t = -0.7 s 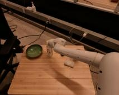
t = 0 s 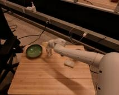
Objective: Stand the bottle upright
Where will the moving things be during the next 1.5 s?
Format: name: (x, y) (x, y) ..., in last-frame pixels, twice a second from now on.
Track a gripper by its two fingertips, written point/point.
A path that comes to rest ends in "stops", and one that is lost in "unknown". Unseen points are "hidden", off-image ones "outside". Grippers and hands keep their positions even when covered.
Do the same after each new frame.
robot's right gripper: (44, 43)/(55, 40) (44, 43)/(55, 40) (43, 43)/(54, 41) (43, 39)/(54, 38)

